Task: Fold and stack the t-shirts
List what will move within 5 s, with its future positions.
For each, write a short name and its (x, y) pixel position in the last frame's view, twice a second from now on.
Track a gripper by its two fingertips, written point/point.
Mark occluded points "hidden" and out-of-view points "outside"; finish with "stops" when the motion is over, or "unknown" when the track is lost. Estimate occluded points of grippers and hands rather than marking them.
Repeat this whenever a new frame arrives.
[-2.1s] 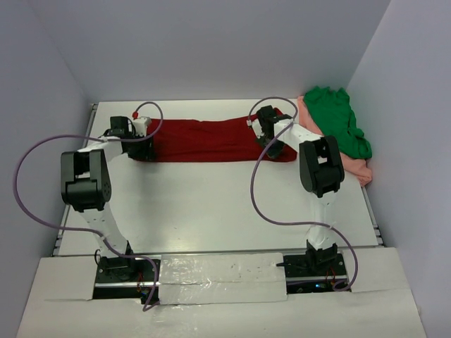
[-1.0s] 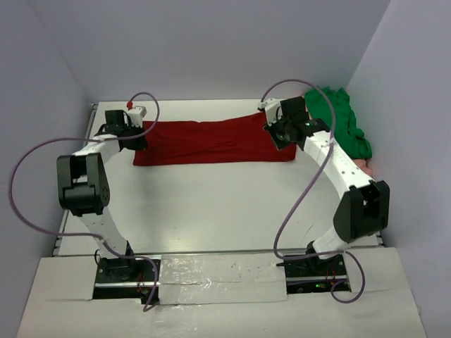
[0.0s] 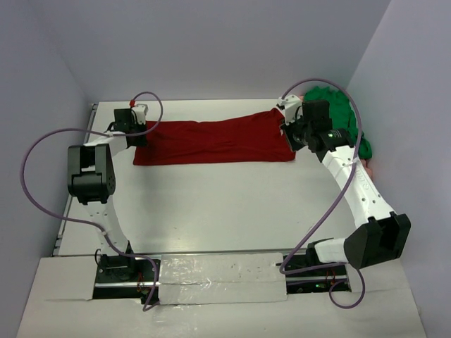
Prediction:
red t-shirt: (218, 141) (218, 140) (223, 145) (239, 164) (248, 180) (248, 180) (248, 180) (248, 180) (248, 180) (247, 180) (243, 183)
left gripper: (140, 146)/(145, 146) (142, 145)/(146, 145) (156, 162)/(160, 162) (198, 208)/(201, 208) (243, 240)/(246, 241) (234, 229)/(241, 231) (211, 217)/(220, 221) (198, 203)/(209, 202) (185, 188)/(198, 182) (171, 176)/(183, 165) (162, 172)/(173, 161)
right gripper: (292, 151)/(283, 131) (293, 150)/(284, 130) (297, 147)/(288, 125) (299, 138)/(290, 115) (293, 136)/(286, 113) (288, 145)/(284, 122) (282, 150)/(278, 129) (271, 154)/(265, 137) (260, 158)/(252, 145) (253, 155)/(245, 144) (251, 150)/(245, 142)

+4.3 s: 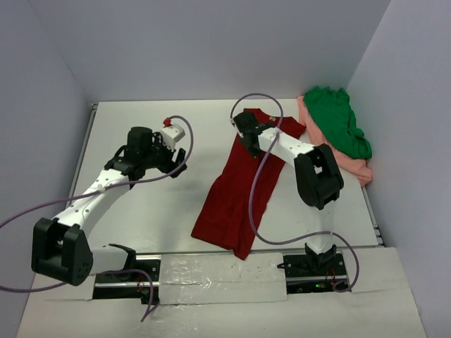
red t-shirt: (248, 180) (245, 182) (241, 184) (236, 188) (235, 189) (235, 189) (235, 189) (235, 189) (232, 188) (226, 181) (221, 175)
left gripper: (174, 177)/(186, 167) (165, 174)/(177, 163) (157, 170)/(167, 158) (150, 168)/(160, 155) (152, 169)/(164, 156) (188, 152)/(202, 144) (224, 146)/(234, 141) (244, 139)/(251, 134) (241, 141)/(244, 138) (213, 129)/(217, 121) (184, 118)/(189, 102)
right gripper: (254, 157)/(245, 145) (252, 152)/(245, 143) (249, 146)/(245, 140) (238, 146)/(236, 143) (232, 147)/(230, 139) (281, 118)/(281, 99) (315, 163)/(312, 140) (319, 161)/(317, 139) (322, 163)/(321, 140) (302, 171)/(297, 151) (278, 180)/(269, 162)

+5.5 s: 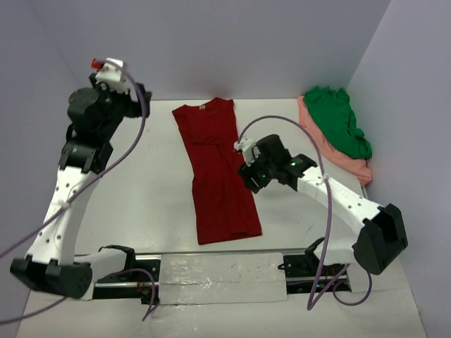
left gripper: (146, 117)/(151, 94) (140, 162)/(145, 145) (139, 176)/(145, 161) (138, 177)/(146, 163) (138, 178)/(146, 163) (139, 178)/(147, 164) stops
right gripper: (254, 192)/(241, 175) (240, 220)/(219, 210) (235, 232)/(209, 226) (231, 238)/(205, 234) stops

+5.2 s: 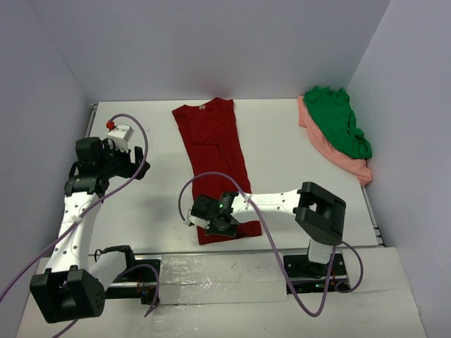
red t-shirt: (217, 170) (217, 170) (217, 170) (217, 170) (217, 170) (217, 170) (217, 170) (217, 169) (215, 161) (213, 151) (212, 148)
right gripper: (234, 236)/(208, 233) (232, 234)/(205, 230) (232, 242)/(204, 239) (237, 241)/(209, 239) (238, 246)/(210, 244) (237, 245)/(210, 244) (232, 241)/(214, 240) (224, 235)/(219, 235) (219, 212)/(215, 212) (215, 184)/(211, 183) (213, 168)/(209, 166)

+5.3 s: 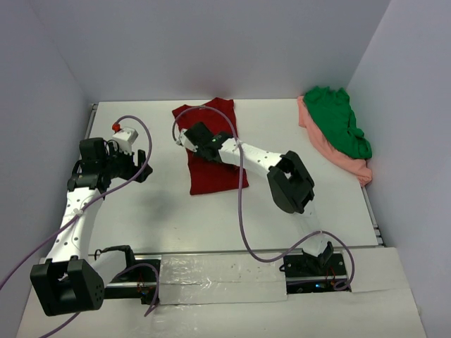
red t-shirt: (211, 146) (211, 145) (211, 145) (211, 145) (211, 145) (211, 145) (211, 144) (213, 144) (214, 165) (210, 177) (209, 166)
right gripper: (211, 160)/(208, 158) (217, 159)/(210, 156) (225, 166)/(216, 161) (229, 175)/(217, 167) (226, 188)/(211, 180) (224, 206)/(208, 201) (225, 197)/(211, 194) (222, 191)/(213, 189) (211, 223)/(205, 222) (204, 212)/(199, 211) (194, 161)/(189, 159)

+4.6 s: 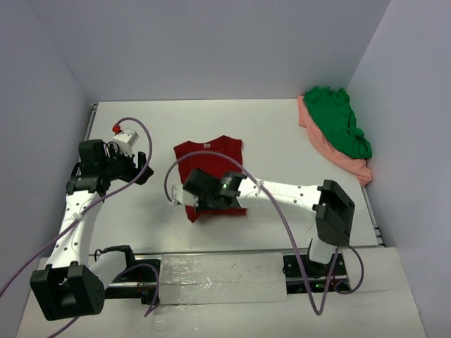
red t-shirt: (210, 177) (209, 164) (207, 154) (206, 154) (206, 154) (206, 154) (206, 154) (207, 153) (208, 153) (199, 144) (158, 130)
left gripper: (140, 184)/(153, 172) (140, 185)/(154, 173) (141, 185)/(154, 173) (141, 185)/(155, 172) (179, 178)/(192, 174) (188, 167)/(199, 161) (188, 158)/(198, 149) (190, 151)/(199, 147) (202, 154)/(207, 151) (193, 143)/(196, 142) (143, 124)/(147, 123)
right gripper: (204, 211)/(199, 209) (193, 155)/(188, 153) (194, 143)/(190, 141) (220, 129)/(209, 116) (256, 146)/(243, 128) (259, 164)/(244, 145) (252, 171)/(237, 153) (251, 171)/(236, 157) (262, 165)/(247, 149) (274, 160)/(260, 143) (280, 159)/(268, 142)

